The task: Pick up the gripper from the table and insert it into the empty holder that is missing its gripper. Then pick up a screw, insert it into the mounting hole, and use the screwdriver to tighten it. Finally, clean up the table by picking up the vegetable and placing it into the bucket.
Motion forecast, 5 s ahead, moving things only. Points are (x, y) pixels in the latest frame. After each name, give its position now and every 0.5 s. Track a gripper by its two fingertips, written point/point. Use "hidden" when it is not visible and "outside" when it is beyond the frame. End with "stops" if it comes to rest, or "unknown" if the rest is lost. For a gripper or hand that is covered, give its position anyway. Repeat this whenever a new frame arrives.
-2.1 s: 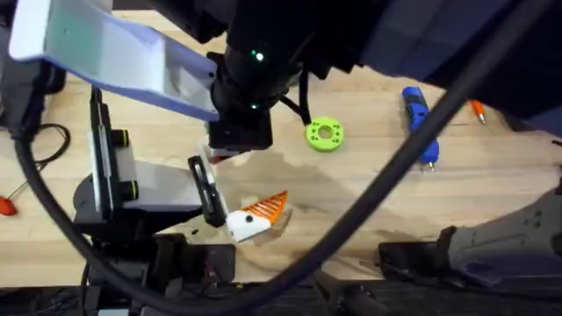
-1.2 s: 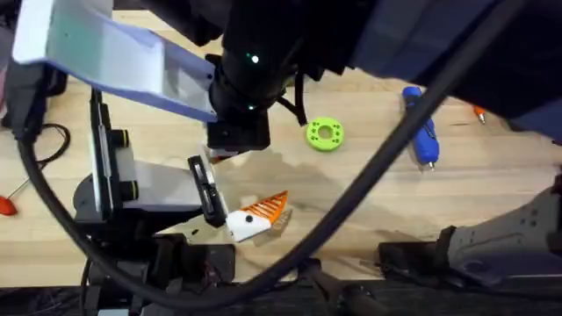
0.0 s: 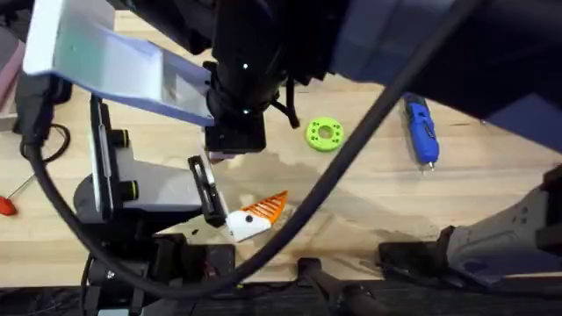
blue electric screwdriver: (421, 127) (421, 127) (421, 127) (421, 127) (421, 127) (421, 127) (421, 127) (421, 127) (421, 127) (427, 93) (434, 59)
small black screw: hidden hidden (220, 142) (220, 142) (220, 142) (230, 168) stops
robot's left gripper: (267, 144)/(288, 192) (267, 145)/(288, 192) (267, 145)/(288, 192) (267, 145)/(288, 192) (267, 145)/(288, 192) (277, 167)/(277, 167) stops
robot's right gripper: (217, 140)/(217, 140) (219, 167)/(218, 112) (263, 132)/(289, 79) (352, 100)/(401, 86) (392, 106)/(441, 106) (419, 100)/(469, 108) (405, 103)/(446, 104) (400, 116)/(437, 116) (405, 114)/(430, 114) (411, 111)/(411, 111) (439, 23)/(439, 23)

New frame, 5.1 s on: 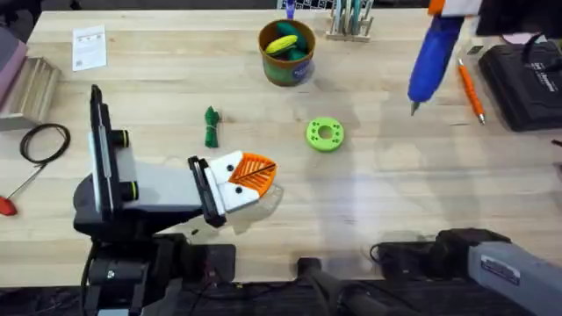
blue electric screwdriver: (436, 53) (367, 29) (311, 32) (265, 53) (219, 75) (196, 86) (189, 90) (187, 93) (187, 96) (187, 99) (188, 101)
robot's right gripper: (442, 5)/(442, 5) outside outside (187, 9)/(187, 9) (177, 74)/(177, 74) (169, 93)/(169, 93) (166, 98)/(166, 98) (166, 99)/(166, 99) (165, 104)/(165, 104) (162, 103)/(162, 103) (168, 111)/(168, 111)

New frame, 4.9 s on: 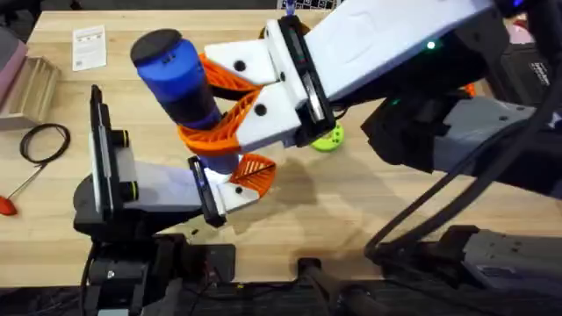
blue electric screwdriver: (187, 102) (191, 97) (192, 96) (192, 95) (188, 93) (187, 95) (187, 94) (187, 94) (187, 93) (187, 94) (178, 70)
robot's right gripper: (168, 111)/(168, 111) (172, 106)/(172, 106) (172, 103)/(172, 103) (171, 105)/(171, 105) (169, 101)/(169, 101) (168, 104)/(168, 104) (168, 104)/(168, 104) (168, 100)/(168, 100) (168, 100)/(168, 100) (168, 100)/(168, 100) (156, 80)/(156, 80)

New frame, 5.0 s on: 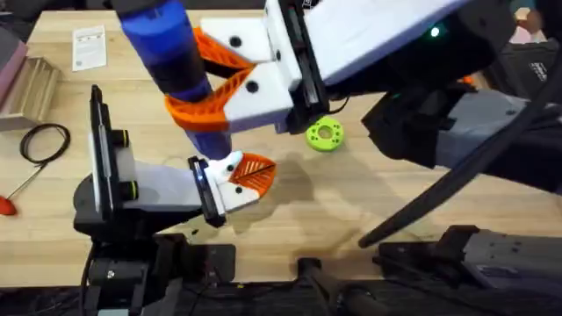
blue electric screwdriver: (178, 70) (239, 60) (374, 56) (399, 97) (396, 106) (394, 113) stops
green toy vegetable: hidden (212, 127) (212, 127) (212, 127) (212, 127) (212, 127) (212, 127) (212, 127) (212, 127) (211, 112) (211, 73)
small black screw: (230, 168) (230, 168) (230, 168) (229, 165) (224, 152) (213, 137) (176, 113) (154, 98) hidden hidden hidden
robot's left gripper: (277, 167)/(277, 167) (277, 167)/(277, 167) (277, 167)/(277, 167) (277, 167)/(277, 167) (277, 167)/(277, 167) (266, 144)/(288, 191) (233, 117)/(270, 149) (192, 98)/(236, 104) (173, 122)/(213, 117) (196, 128)/(222, 126) (214, 87)/(214, 87)
robot's right gripper: (156, 80)/(156, 80) (204, 25)/(204, 25) (370, 30)/(370, 30) (379, 97)/(379, 97) (372, 116)/(383, 96) (378, 57)/(413, 32) (396, 55)/(440, 48) (384, 118)/(421, 119) stops

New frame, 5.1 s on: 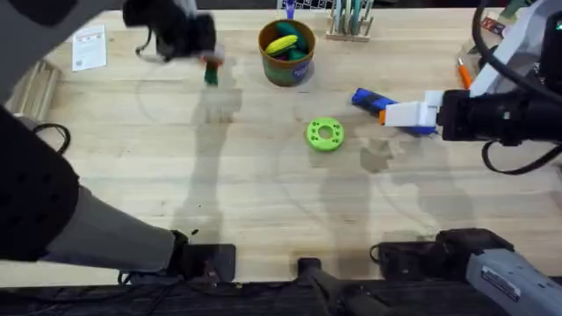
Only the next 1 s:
green toy vegetable: (211, 65) (245, 54) (279, 42)
robot's left gripper: (218, 60)/(218, 60) (283, 23)/(283, 23) (270, 28)/(305, 29)

